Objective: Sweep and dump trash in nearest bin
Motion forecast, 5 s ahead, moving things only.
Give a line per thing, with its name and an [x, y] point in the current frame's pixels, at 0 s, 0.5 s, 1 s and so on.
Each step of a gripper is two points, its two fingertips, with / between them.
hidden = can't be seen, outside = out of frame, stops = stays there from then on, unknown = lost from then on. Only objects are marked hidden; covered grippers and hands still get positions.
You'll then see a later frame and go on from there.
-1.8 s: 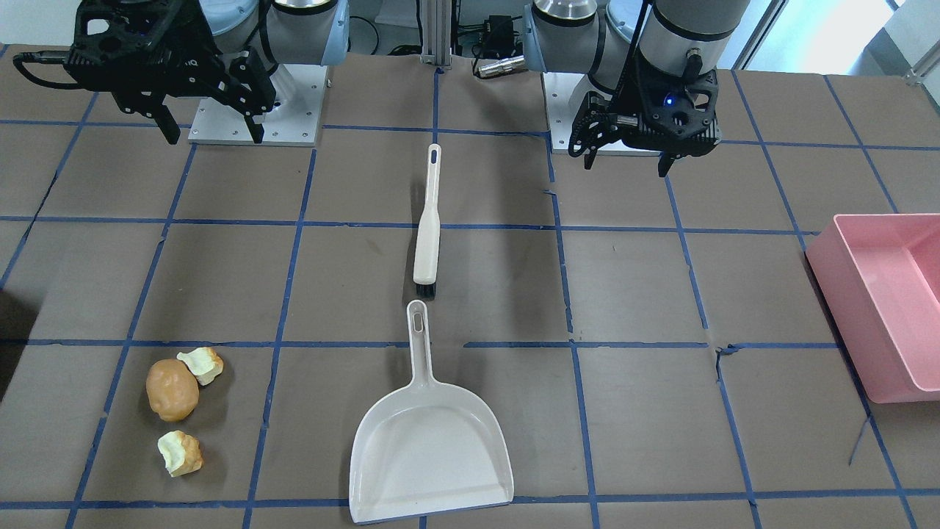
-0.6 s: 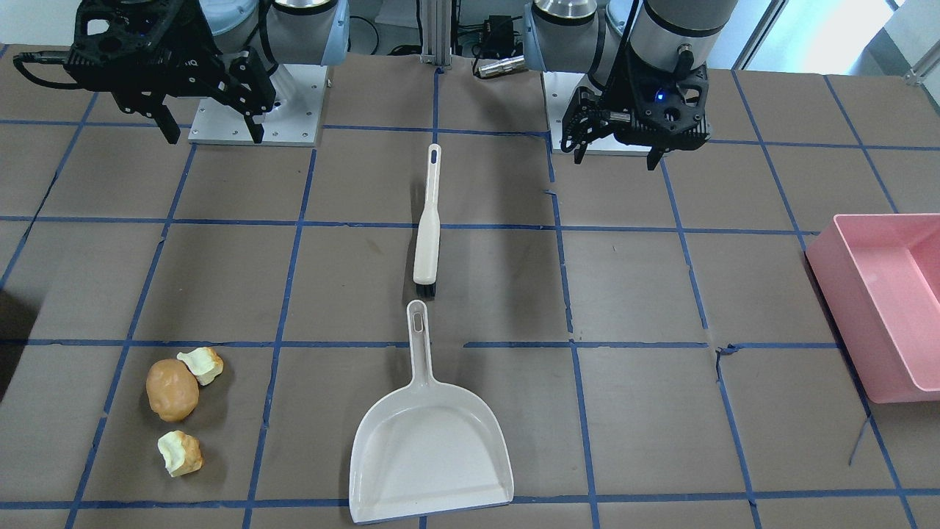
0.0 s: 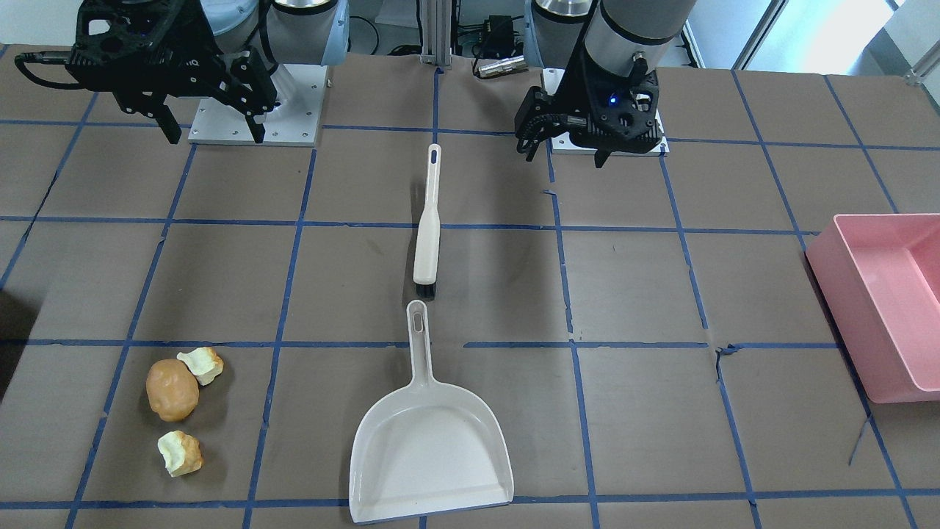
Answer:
robot's left gripper: [592, 164]/[529, 158] [526, 186]/[469, 179] [487, 180]/[433, 174] [473, 172]/[422, 165] [462, 185]/[413, 176] [460, 187]/[412, 178] [454, 190]/[407, 181] [449, 185]/[403, 176] [451, 186]/[405, 177] [451, 187]/[408, 179] [439, 188]/[422, 185]

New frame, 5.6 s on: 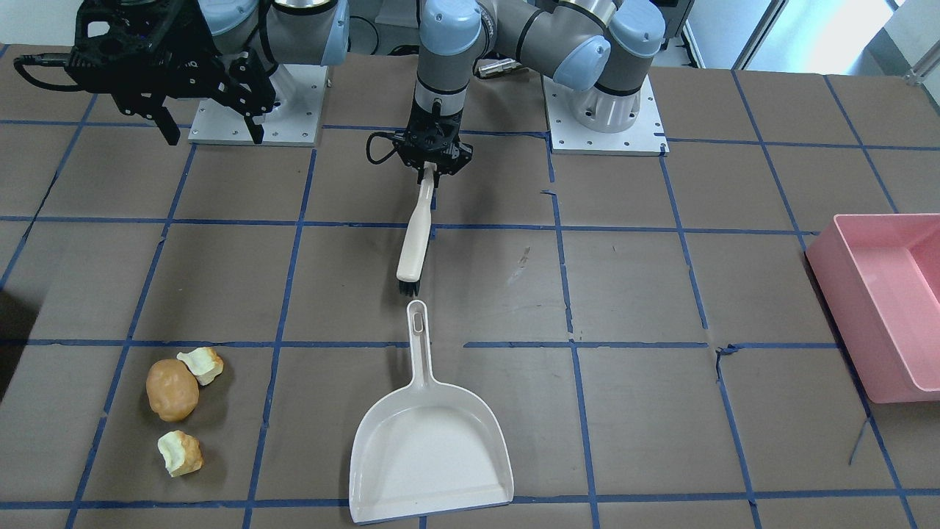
white hand brush: [417, 223] [421, 213] [424, 203] [450, 211] [502, 242] [562, 281] [586, 301] [590, 310] stops
robot's left gripper: [434, 186]/[421, 184] [439, 176]/[425, 174] [443, 150]/[428, 147] [462, 157]/[446, 154] [514, 188]/[498, 185] [569, 223]/[552, 221] [588, 243]/[572, 242] stops
robot's right gripper: [258, 141]/[180, 142] [258, 141]/[180, 142] [264, 153]/[187, 155] [292, 197]/[220, 202] [346, 240]/[279, 249] [399, 288]/[335, 298] [439, 321]/[382, 329] [445, 332]/[391, 340] [445, 339]/[394, 346] [430, 345]/[410, 348] [425, 350]/[405, 353]

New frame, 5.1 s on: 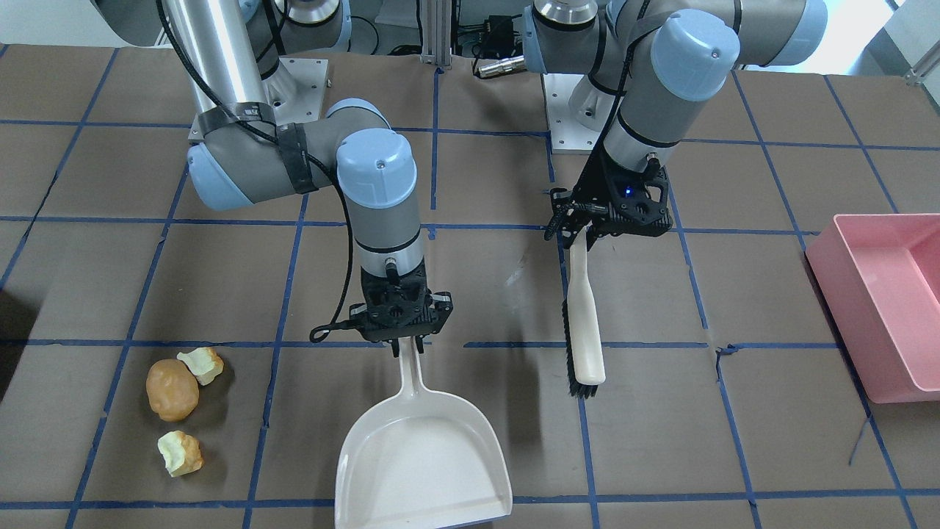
white hand brush: [583, 313] [509, 330] [435, 347] [362, 364] [304, 383] [268, 393] [239, 400] [220, 398] [194, 393] [158, 384] [140, 370]
white dustpan: [421, 444] [303, 428] [184, 412] [65, 395] [34, 399] [39, 404] [50, 409] [57, 412] [63, 416] [68, 420] [71, 420]
brown potato: [172, 389] [172, 389] [172, 389] [172, 389] [172, 389] [172, 389] [172, 389] [172, 389] [159, 387] [127, 379] [107, 374]
pale bread chunk: [201, 364] [201, 364] [201, 364] [201, 364] [201, 364] [201, 364] [201, 364] [200, 363] [197, 361] [190, 355] [186, 352]
golden bread chunk: [181, 453] [181, 453] [181, 453] [181, 453] [181, 453] [181, 453] [180, 452] [169, 447] [154, 441] [132, 433] [116, 427]
robot's left gripper: [582, 247]/[566, 245] [577, 251]/[561, 249] [499, 272]/[482, 270] [388, 290]/[371, 286] [334, 312]/[317, 308] [293, 332]/[276, 329] [276, 332]/[260, 329] [258, 344]/[242, 340] [239, 328]/[223, 324] [200, 322]/[184, 317] [169, 313]/[151, 307]
robot's right gripper: [418, 351]/[398, 354] [267, 330]/[242, 332] [67, 307]/[40, 321] outside outside outside outside outside outside outside outside

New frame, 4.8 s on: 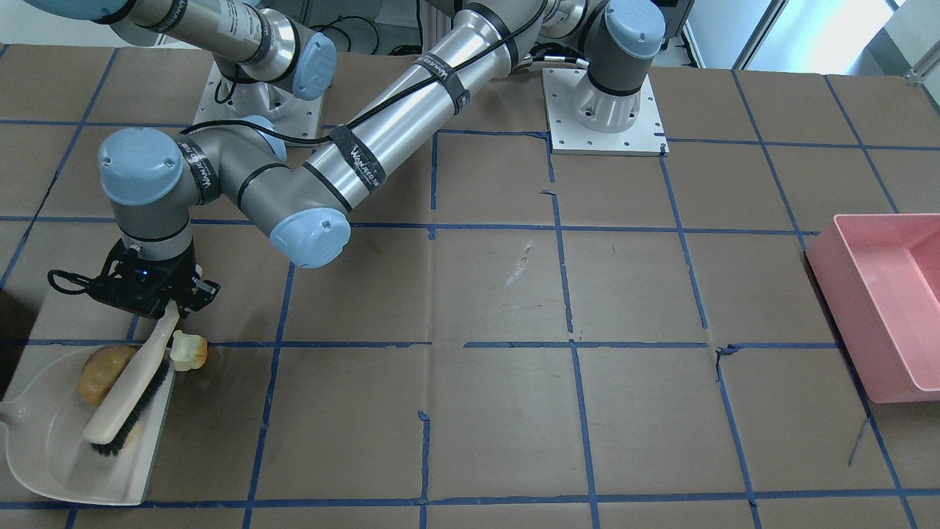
white hand brush: [137, 379] [145, 357] [171, 338] [234, 328] [240, 325] [210, 325] [181, 325] [168, 324] [154, 324] [212, 332] [331, 319]
white dustpan: [70, 422] [72, 418] [78, 410] [92, 392] [97, 385] [97, 385] [97, 385] [98, 386] [98, 386] [92, 391] [66, 392]
brown potato: [109, 375] [105, 372] [107, 365] [119, 349] [123, 343] [122, 343] [120, 344] [119, 345] [118, 346] [113, 350] [87, 345]
pale bread chunk: [186, 351] [186, 352] [188, 351] [192, 347] [187, 344] [176, 341] [166, 338] [167, 342] [168, 345] [164, 350] [137, 347]
golden bread chunk: [119, 429] [112, 425] [111, 416] [124, 398] [130, 391] [131, 391] [132, 391] [132, 392] [131, 393] [125, 397] [91, 396]
robot's left gripper: [183, 318]/[166, 312] [163, 299]/[145, 293] [222, 272]/[205, 268] [272, 260]/[256, 258] [267, 272]/[250, 272] [232, 270]/[215, 268] [202, 264]/[185, 263] [180, 260]/[161, 260] [160, 268]/[141, 269] [213, 260]/[194, 258] [364, 252]/[346, 251]

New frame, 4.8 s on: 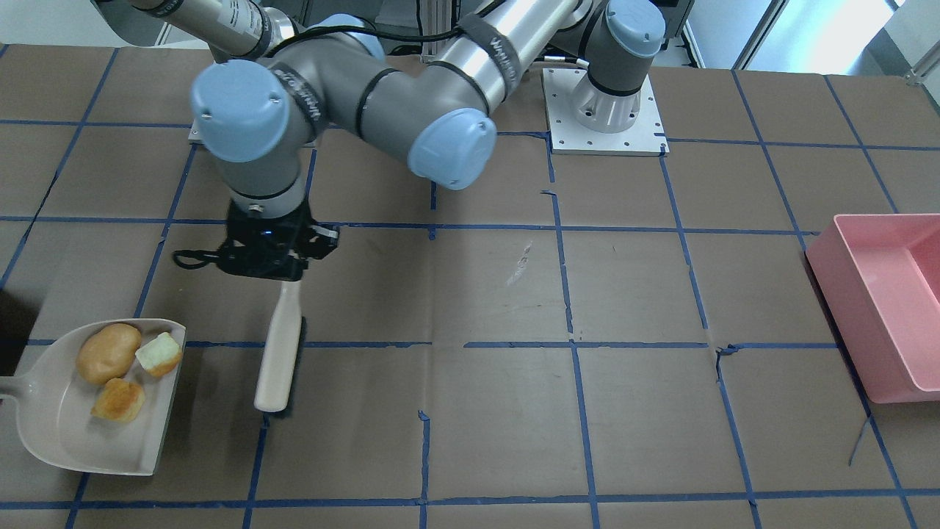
white hand brush: [280, 342] [403, 285] [422, 264] [426, 248] [429, 231] [430, 225] [429, 222] [429, 221] [430, 221] [430, 222] [424, 217]
white dustpan: [85, 395] [38, 386] hidden hidden hidden hidden hidden hidden hidden hidden [12, 316]
brown potato: [109, 353] [55, 334] hidden hidden hidden hidden hidden hidden hidden hidden hidden
pale bread chunk: [159, 354] [107, 337] hidden hidden hidden hidden hidden hidden hidden hidden hidden
golden bread chunk: [119, 400] [51, 391] hidden hidden hidden hidden hidden hidden hidden hidden hidden
robot's left gripper: [301, 265]/[283, 263] [423, 216]/[406, 215] [453, 182]/[438, 181] [447, 186]/[433, 185] [439, 182]/[425, 181] [440, 183]/[426, 182] [437, 178]/[424, 177] [437, 178]/[424, 176] [438, 179]/[424, 177] [438, 179]/[425, 178] [448, 178]/[412, 174]

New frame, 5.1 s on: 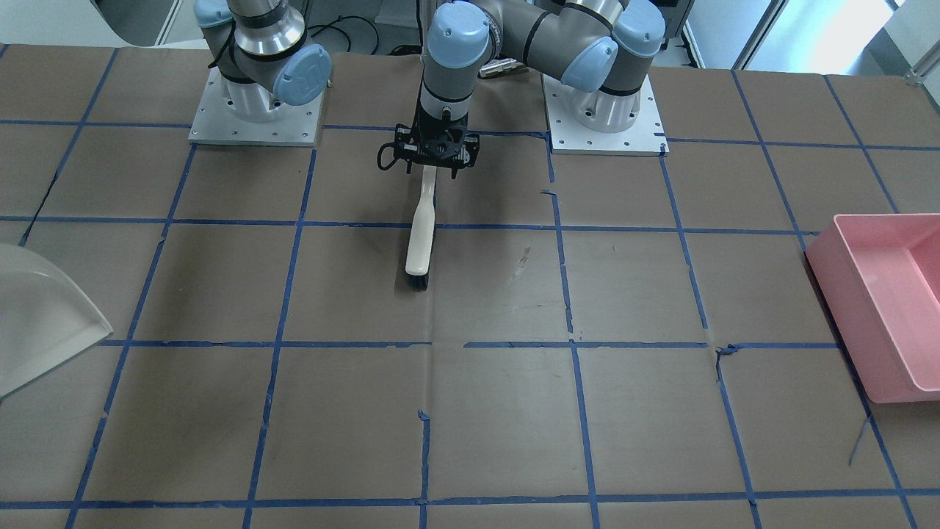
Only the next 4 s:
white dustpan: [12, 316] [105, 346] [198, 376] [311, 397] [397, 412] [417, 418] stops
robot's left gripper: [449, 178]/[410, 173] [449, 180]/[400, 172] [484, 198]/[430, 185] [571, 212]/[510, 202] [677, 197]/[608, 195] [713, 187]/[643, 184] [703, 189]/[634, 184] [689, 192]/[622, 185] [689, 192]/[621, 185]
robot's right gripper: outside [15, 236]/outside [161, 263]/[135, 270] [295, 289]/[271, 294] [399, 311]/[377, 316] [419, 322]/[399, 324] [420, 327]/[400, 328] [421, 328]/[400, 330] [433, 330]/[381, 333]

